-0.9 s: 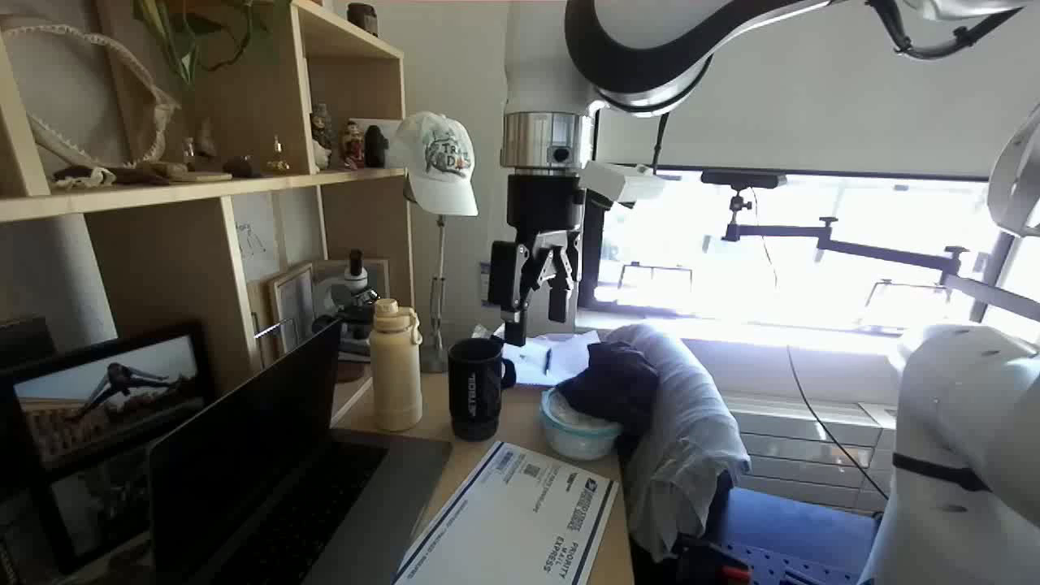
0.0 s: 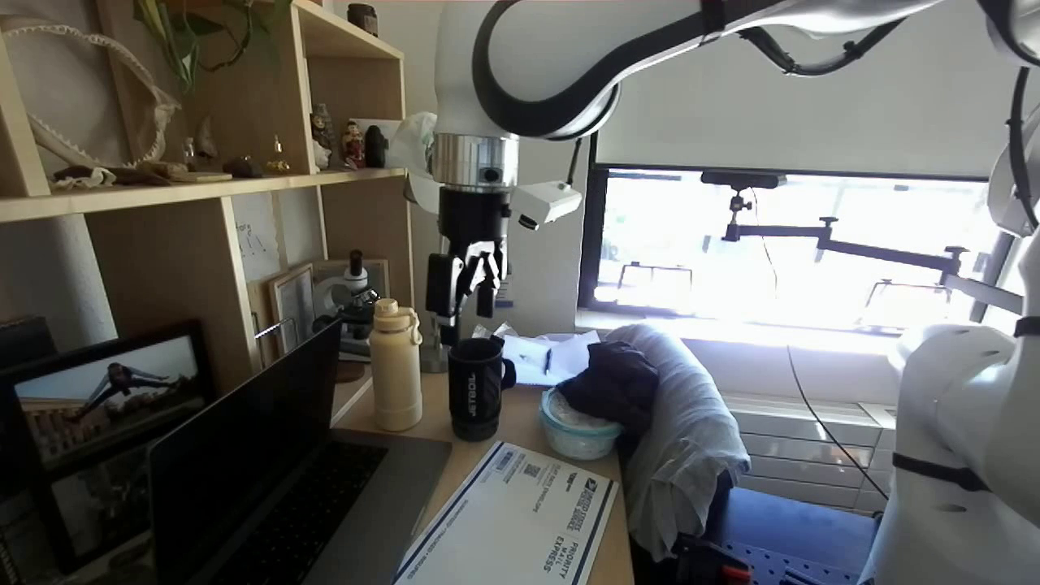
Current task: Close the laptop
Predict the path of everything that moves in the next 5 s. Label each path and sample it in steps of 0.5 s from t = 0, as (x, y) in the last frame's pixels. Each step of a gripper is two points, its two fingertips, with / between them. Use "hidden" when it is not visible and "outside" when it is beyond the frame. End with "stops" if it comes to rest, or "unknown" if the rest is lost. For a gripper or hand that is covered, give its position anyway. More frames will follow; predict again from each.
gripper: (484, 316)/(452, 342) (378, 315)/(348, 346) (311, 315)/(275, 348) (288, 326)/(250, 362) (277, 340)/(240, 379) (276, 348)/(239, 388) (277, 347)/(240, 387) (270, 331)/(231, 368) (266, 335)/(224, 370) (269, 360)/(227, 396) (279, 363)/(238, 400)

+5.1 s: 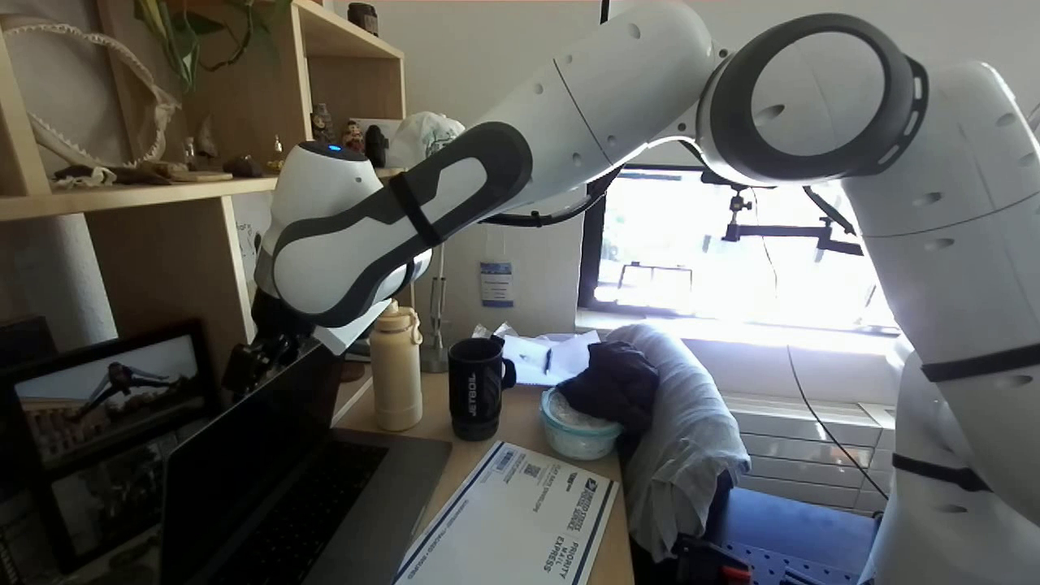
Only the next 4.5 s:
dark gray laptop: (297, 484) (313, 496) (320, 509) (322, 516) stops
gripper: (284, 363)/(244, 400) (328, 382)/(294, 420) (370, 433)/(340, 476) (406, 471)/(379, 518) (413, 492)/(387, 542) (415, 500)/(390, 552) (428, 524)/(405, 578) (427, 524)/(405, 579) (418, 449)/(394, 498) (400, 359)/(373, 404)

